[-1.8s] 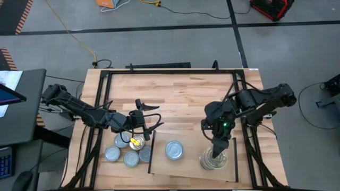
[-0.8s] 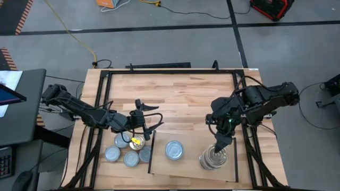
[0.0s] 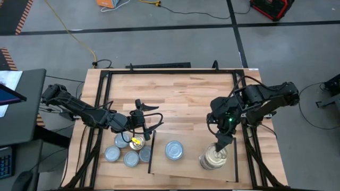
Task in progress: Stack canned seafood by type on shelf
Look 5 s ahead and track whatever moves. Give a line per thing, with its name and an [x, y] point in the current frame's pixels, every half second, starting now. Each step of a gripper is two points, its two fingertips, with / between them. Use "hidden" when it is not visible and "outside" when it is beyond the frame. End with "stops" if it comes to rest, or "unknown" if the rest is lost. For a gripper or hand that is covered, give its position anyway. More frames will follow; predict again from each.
gold pull-tab can with blue label: [137, 142] [137, 142] [137, 142] [137, 142] [137, 142] [137, 142] [137, 142] hidden [145, 117] [145, 114] [146, 113]
robot's left gripper: [160, 108]/[164, 122] [160, 108]/[164, 122] [160, 109]/[164, 123] [151, 103]/[157, 115] [138, 122]/[139, 133] [137, 132]/[138, 143] [138, 126]/[139, 137] [140, 119]/[142, 129] [141, 87]/[145, 96] [148, 98]/[149, 107] [144, 106]/[145, 111]
robot's right gripper: [217, 150]/[219, 145] [219, 153]/[221, 148] [214, 137]/[215, 131] [193, 105]/[196, 97] [183, 92]/[186, 85] [181, 90]/[185, 82] [181, 89]/[184, 82] [180, 92]/[183, 84] [182, 94]/[184, 85] [191, 98]/[193, 89] [188, 104]/[189, 95]

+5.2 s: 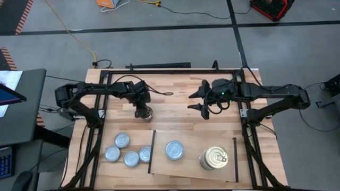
gold pull-tab can with blue label: [146, 113] [146, 108] [143, 101] stops
robot's left gripper: [146, 107]/[146, 110] [144, 102]/[144, 102] [139, 98]/[139, 98] [137, 89]/[138, 89] [141, 92]/[148, 100] [140, 89]/[152, 94] [143, 93]/[154, 96] [141, 94]/[153, 96] [145, 94]/[154, 97] [140, 96]/[149, 97] [139, 94]/[148, 95]
robot's right gripper: [188, 107]/[189, 98] [188, 110]/[189, 100] [188, 110]/[189, 100] [188, 109]/[189, 100] [186, 104]/[187, 95] [185, 112]/[185, 103] [185, 120]/[184, 109] stops

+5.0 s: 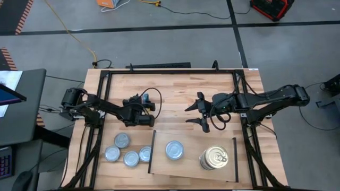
gold pull-tab can with blue label: [145, 100] [138, 99] [135, 99] [135, 99] [135, 99] [135, 99] [135, 97] [136, 93] [141, 93] hidden hidden
robot's left gripper: [139, 94]/[148, 95] [138, 96]/[147, 97] [135, 96]/[144, 98] [127, 95]/[131, 102] [130, 101]/[132, 107] [135, 100]/[137, 106] [135, 98]/[136, 104] [136, 101]/[136, 101] [139, 101]/[139, 101] [143, 88]/[145, 93] [147, 87]/[145, 97]
robot's right gripper: [186, 121]/[185, 111] [186, 122]/[185, 112] [186, 122]/[185, 112] [186, 122]/[185, 112] [187, 122]/[186, 112] [186, 120]/[185, 110] [186, 120]/[185, 110] [186, 120]/[185, 110] [186, 120]/[186, 110] [188, 120]/[187, 110] [188, 111]/[189, 102]

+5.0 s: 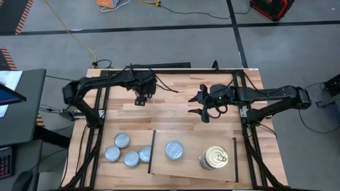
gold pull-tab can with blue label: hidden hidden hidden hidden [170, 88] [179, 101] [181, 103] [183, 100] [185, 93] stops
robot's left gripper: [147, 87]/[145, 97] [146, 89]/[143, 98] [142, 91]/[139, 96] [149, 80]/[149, 86] [173, 84]/[173, 91] [180, 96]/[181, 105] [183, 104]/[182, 110] [182, 91]/[182, 95] [186, 91]/[185, 96] [188, 90]/[188, 97] [188, 89]/[188, 96]
robot's right gripper: [188, 111]/[189, 102] [189, 106]/[189, 97] [189, 104]/[189, 95] [191, 101]/[191, 92] [195, 101]/[195, 90] [195, 107]/[195, 96] [208, 116]/[205, 104] [200, 107]/[200, 95] [197, 98]/[198, 87] [198, 103]/[197, 92] [196, 98]/[196, 83]

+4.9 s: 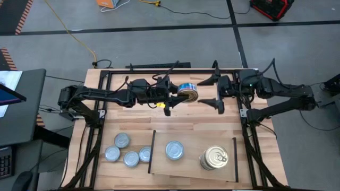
gold pull-tab can with blue label: [188, 93] [188, 94] [187, 94] [188, 96] [188, 95] [188, 94] [188, 94] [188, 94] [188, 94] [196, 100] [211, 108]
robot's left gripper: [188, 89]/[188, 96] [188, 91]/[188, 97] [188, 91]/[188, 98] [188, 92]/[188, 99] [188, 91]/[189, 98] [188, 91]/[188, 98] [188, 91]/[188, 98] [188, 92]/[188, 99] [188, 91]/[188, 99] [186, 87]/[188, 98] [182, 100]/[183, 114]
robot's right gripper: [198, 101]/[197, 85] [188, 100]/[188, 87] [188, 95]/[188, 88] [189, 100]/[188, 92] [190, 101]/[188, 85] [192, 95]/[191, 80] [194, 97]/[193, 81] [185, 98]/[185, 84] [185, 95]/[185, 87] [189, 96]/[189, 89] [207, 107]/[204, 102]

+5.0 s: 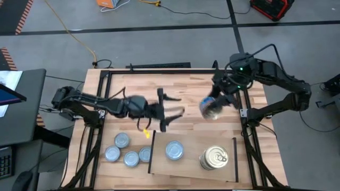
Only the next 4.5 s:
gold pull-tab can with blue label: [211, 108] [220, 129] [220, 143] [218, 148] [218, 150] [219, 154] [220, 152] [220, 150] stops
robot's left gripper: [182, 100]/[183, 114] [176, 116]/[177, 130] [175, 116]/[176, 131] [175, 116]/[176, 131] [174, 114]/[176, 128] [173, 112]/[176, 126] [173, 112]/[176, 126] [173, 113]/[176, 127] stops
robot's right gripper: [207, 107]/[204, 102] [214, 128]/[212, 127] [214, 141]/[214, 139] [211, 145]/[210, 143] [210, 146]/[211, 143] [215, 149]/[215, 146] [215, 149]/[216, 145] [215, 142]/[216, 139] stops

